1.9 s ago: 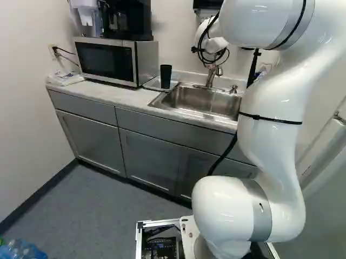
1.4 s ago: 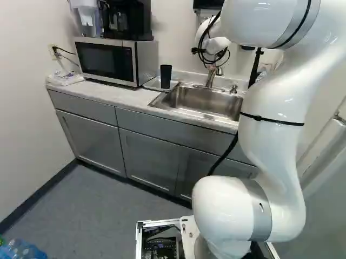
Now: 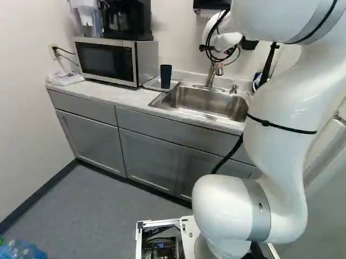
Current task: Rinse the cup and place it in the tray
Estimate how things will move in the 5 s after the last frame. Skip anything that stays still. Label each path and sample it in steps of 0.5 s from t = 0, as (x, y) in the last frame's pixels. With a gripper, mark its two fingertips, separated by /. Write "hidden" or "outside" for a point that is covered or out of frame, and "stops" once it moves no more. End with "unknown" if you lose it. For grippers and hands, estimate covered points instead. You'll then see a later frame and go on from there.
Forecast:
black two-finger gripper: (201, 50)/(221, 53) (205, 58)/(226, 62) (206, 69)/(230, 73) (207, 81)/(233, 86) (208, 87)/(235, 92) stops

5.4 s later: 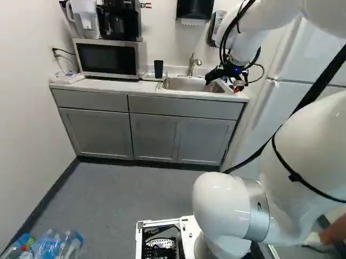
black two-finger gripper: (208, 87)/(235, 92) (208, 87)/(235, 92) (208, 87)/(235, 92) (205, 90)/(233, 95) (203, 92)/(230, 97) (199, 96)/(226, 101) (192, 101)/(219, 106) (186, 107)/(212, 112) (181, 113)/(207, 117) (178, 116)/(204, 121) (177, 117)/(203, 122)

